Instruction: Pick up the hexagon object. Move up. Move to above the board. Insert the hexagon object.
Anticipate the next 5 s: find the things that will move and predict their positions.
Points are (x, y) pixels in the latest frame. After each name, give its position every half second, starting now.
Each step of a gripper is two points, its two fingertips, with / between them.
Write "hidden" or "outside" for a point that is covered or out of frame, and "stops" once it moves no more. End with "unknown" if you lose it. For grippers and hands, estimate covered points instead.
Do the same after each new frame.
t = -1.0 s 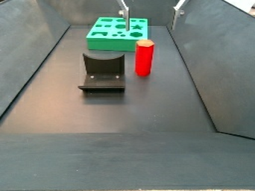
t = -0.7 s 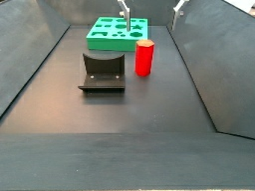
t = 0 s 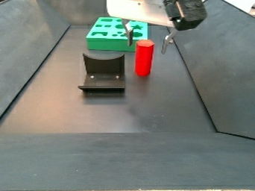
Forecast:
red hexagonal prism: (144, 57) (144, 57) (146, 59) (146, 57) (143, 48) (140, 36) (137, 25) (134, 12) (131, 0) hidden hidden
gripper: (131, 45)/(161, 51) (129, 49)/(155, 57) (142, 55)/(153, 59) (141, 54)/(152, 57) (141, 53)/(152, 56) (142, 39)/(154, 42) (132, 21)/(145, 26) outside/(137, 2) outside outside outside

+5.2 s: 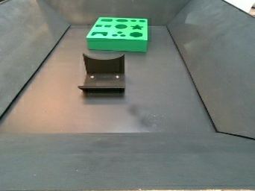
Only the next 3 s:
red hexagonal prism: hidden hidden (141, 0) (138, 6) (136, 12) (137, 18) (137, 22)
gripper: outside outside outside outside (131, 11)/(141, 11) (132, 16)/(141, 16) (131, 19)/(141, 19)

